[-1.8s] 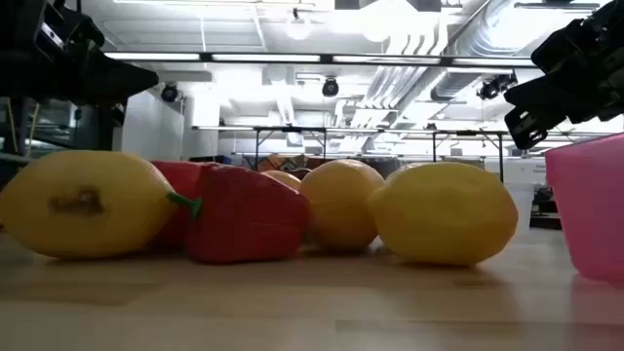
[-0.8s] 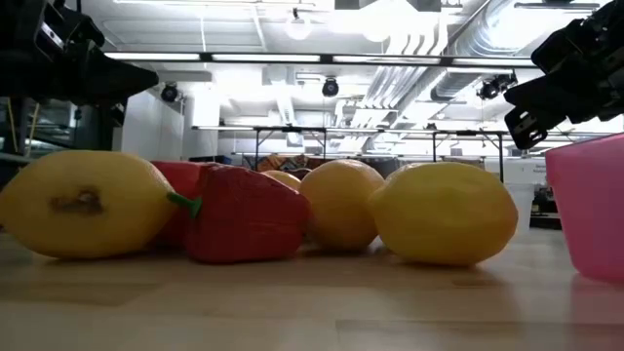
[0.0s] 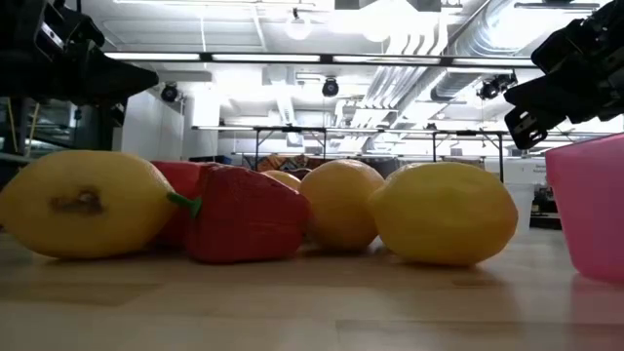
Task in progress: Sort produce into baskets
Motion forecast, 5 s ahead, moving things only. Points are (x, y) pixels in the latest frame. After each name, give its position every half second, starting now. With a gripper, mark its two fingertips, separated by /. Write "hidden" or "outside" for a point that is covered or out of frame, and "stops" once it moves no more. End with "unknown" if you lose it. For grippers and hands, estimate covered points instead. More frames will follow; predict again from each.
robot's right gripper: (507, 98)/(507, 98) (507, 99)/(507, 99) (485, 29)/(485, 29) outside outside/(371, 10) (354, 53)/(365, 74) (398, 160)/(387, 168) (415, 237)/(397, 231) (396, 200)/(391, 200) (400, 106)/(396, 115) (501, 172)/(466, 181)

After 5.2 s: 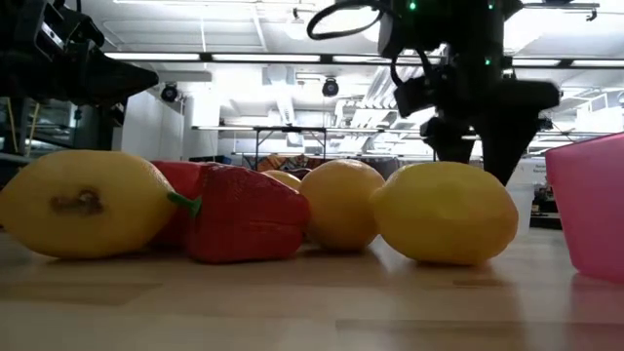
yellow lemon: hidden hidden (409, 125) (423, 129) (438, 134) hidden hidden hidden hidden hidden hidden
round orange citrus fruit: (341, 205) (341, 205) (341, 205) (341, 205) (341, 205) (341, 205) (341, 205) (341, 205) (341, 205) (327, 205) (337, 205)
red bell pepper: (245, 214) (245, 214) (245, 214) (245, 214) (245, 214) (245, 214) (245, 214) (245, 214) (245, 214) (233, 214) (230, 214)
robot's left gripper: (157, 81)/(157, 81) (157, 81)/(157, 81) (157, 81)/(157, 81) (157, 81)/(157, 81) (157, 81)/(157, 81) (157, 81)/(157, 81) (159, 82)/(159, 81) (162, 79)/(162, 79) (158, 71)/(158, 71) (151, 65)/(151, 64) (153, 67)/(152, 66)
robot's right gripper: (488, 197)/(454, 195) (490, 230)/(456, 219) (411, 130)/(405, 129) (424, 125)/(447, 131) (425, 133)/(449, 141) (412, 126)/(444, 140) (385, 66)/(413, 114) (359, 39)/(406, 117) (312, 100)/(391, 136) (294, 179)/(380, 187) (301, 225)/(373, 223)

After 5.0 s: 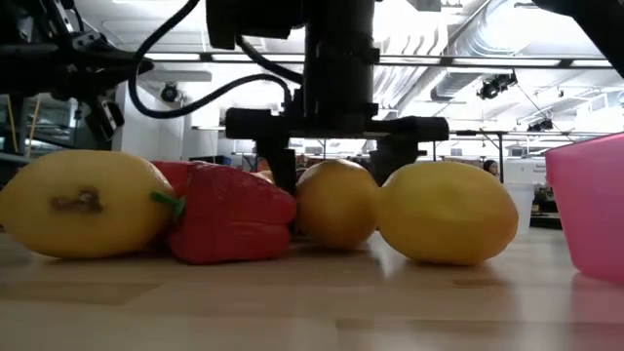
round orange citrus fruit: (337, 205) (389, 156) (440, 106) (432, 129) hidden hidden hidden hidden hidden hidden hidden
yellow lemon: hidden hidden hidden hidden hidden hidden hidden hidden hidden (434, 127) (470, 141)
robot's left gripper: (153, 67)/(152, 66) (155, 70)/(155, 69) (156, 72)/(156, 71) (156, 72)/(156, 72) (156, 72)/(156, 72) (156, 9)/outside (224, 14)/outside (250, 3)/outside (251, 8)/outside outside outside
robot's right gripper: (301, 225)/(373, 223) (360, 35)/(408, 50) (414, 125)/(453, 121) (410, 143)/(448, 141) (406, 149)/(451, 147) (393, 111)/(437, 118) (394, 73)/(443, 95) (426, 143)/(456, 163) (446, 214)/(451, 211) (438, 170)/(442, 167) (464, 153)/(487, 147)

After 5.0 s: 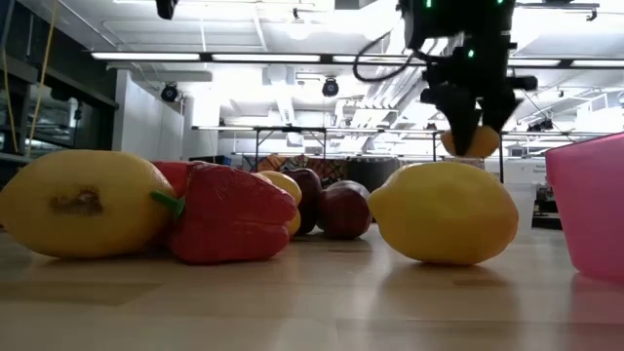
dark red apple: hidden hidden hidden hidden hidden hidden hidden hidden hidden (202, 115) (133, 132)
robot's left gripper: outside outside (230, 35)/(238, 4) (223, 157)/(238, 147) (233, 199)/(250, 200) (247, 188)/(261, 186) (246, 189)/(264, 185) (252, 195)/(277, 189) (244, 215)/(265, 214) (179, 127)/(200, 124) (126, 143)/(152, 141)
robot's right gripper: (464, 153)/(487, 147) (447, 151)/(477, 150) (425, 140)/(465, 143) (400, 88)/(436, 100) (398, 73)/(435, 87) (398, 72)/(435, 85) (398, 72)/(435, 85) (398, 72)/(435, 85) (397, 71)/(434, 84) (394, 72)/(432, 84) (381, 75)/(419, 89)

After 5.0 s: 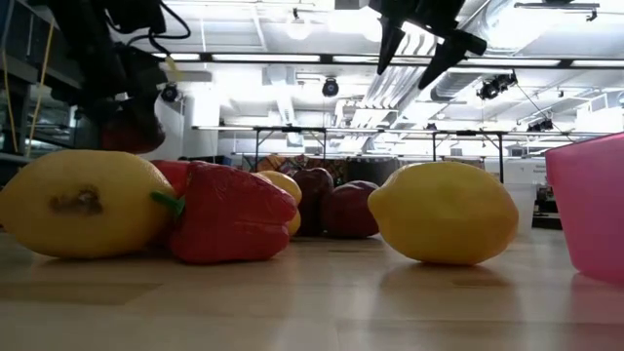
dark red apple: (310, 201) (310, 201) (310, 201) (310, 201) (310, 201) (310, 201) (311, 201) (300, 171) (270, 98) (131, 124) (118, 137)
robot's left gripper: (126, 143)/(152, 141) (132, 149)/(156, 150) (131, 147)/(155, 150) (154, 134)/(187, 119) (225, 145)/(258, 113) (304, 149)/(338, 124) (301, 185)/(330, 178) (298, 205)/(326, 203) (265, 97)/(278, 96) (123, 126)/(146, 121) (112, 138)/(136, 135)
robot's right gripper: (381, 75)/(419, 89) (380, 77)/(418, 91) (380, 77)/(418, 91) (381, 78)/(419, 91) (412, 70)/(450, 79) (413, 55)/(450, 68) (411, 53)/(449, 67) (410, 53)/(448, 67) (417, 57)/(455, 68) stops

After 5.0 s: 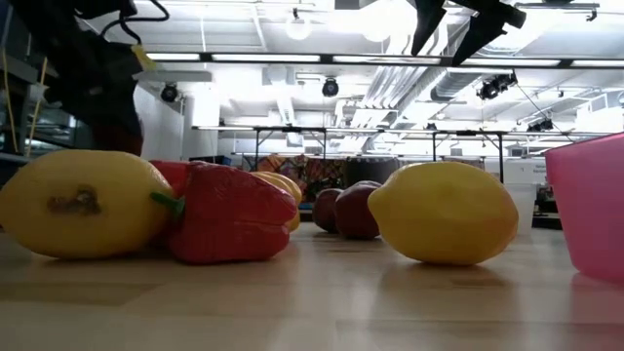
dark red apple: (333, 211) (333, 211) (333, 211) (331, 210) (326, 210) (294, 136) (201, 140) (136, 154) hidden hidden hidden
robot's left gripper: (112, 138)/(136, 135) (136, 133)/(170, 112) (270, 141)/(287, 118) (354, 171)/(350, 181) (344, 221)/(342, 235) (315, 159)/(317, 160) (172, 137)/(191, 139) (129, 163)/(157, 166) (125, 164)/(157, 170) (168, 148)/(198, 133) (252, 122)/(279, 95)
robot's right gripper: (415, 55)/(453, 66) (416, 56)/(453, 68) (406, 32)/(444, 51) (400, 16)/(437, 39) stops

